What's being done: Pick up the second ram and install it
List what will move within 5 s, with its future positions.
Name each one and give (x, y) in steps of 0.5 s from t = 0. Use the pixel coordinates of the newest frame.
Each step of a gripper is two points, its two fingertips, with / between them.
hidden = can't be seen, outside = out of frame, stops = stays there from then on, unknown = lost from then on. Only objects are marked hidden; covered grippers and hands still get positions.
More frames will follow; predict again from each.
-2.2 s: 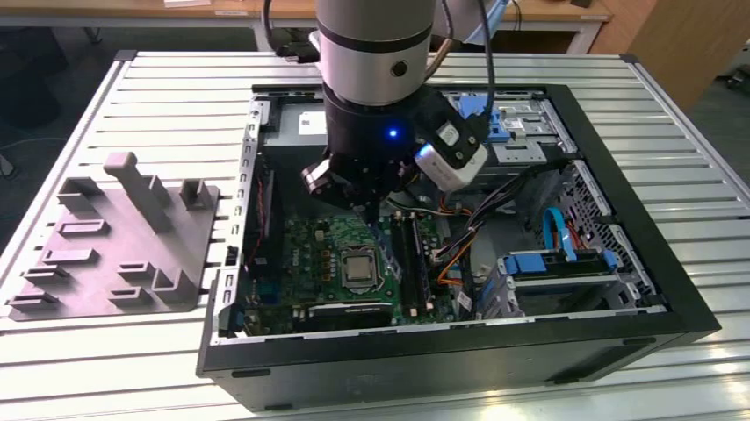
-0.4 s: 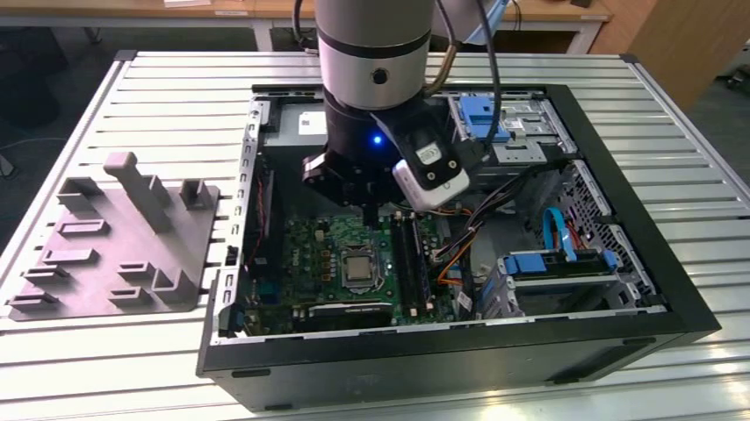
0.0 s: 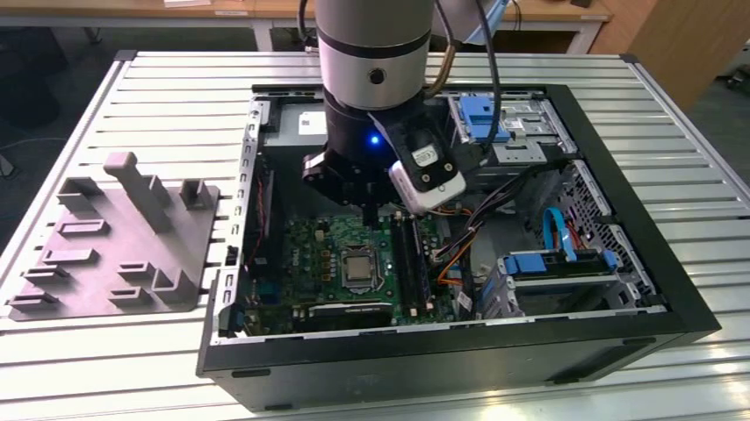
dark blue RAM stick: (371, 227) (371, 227) (371, 227) (375, 228) (379, 229) (382, 230) (387, 231) (396, 233) (404, 235) (412, 237) (414, 240)
gripper: (373, 224)/(372, 225) (373, 224)/(372, 224) (374, 224)/(373, 224) (379, 224)/(378, 224) (381, 225)/(379, 225) (382, 225)/(381, 225) (387, 226)/(386, 226) (395, 227)/(394, 227) (402, 228)/(401, 228) (409, 229)/(408, 229) (412, 229)/(411, 229)

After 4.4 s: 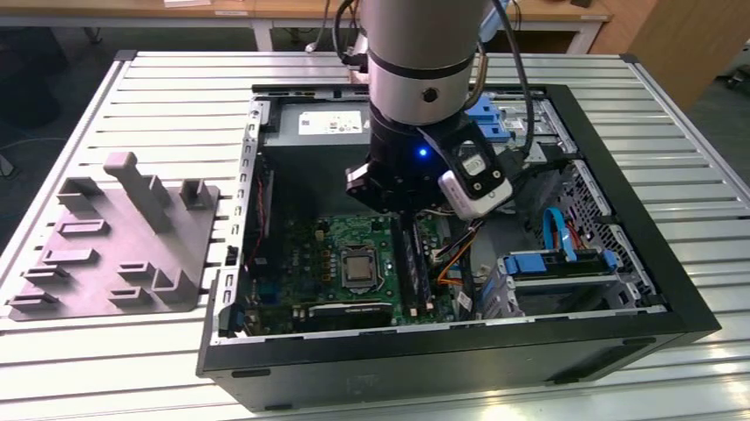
dark blue RAM stick: (411, 236) (413, 239) (415, 243) (417, 246) (419, 249) (419, 252) (419, 254) (417, 256) stops
gripper: (408, 229)/(407, 229) (412, 229)/(411, 229) (412, 230)/(411, 230) (412, 233)/(411, 233) (417, 236)/(416, 236) (416, 239)/(415, 239) stops

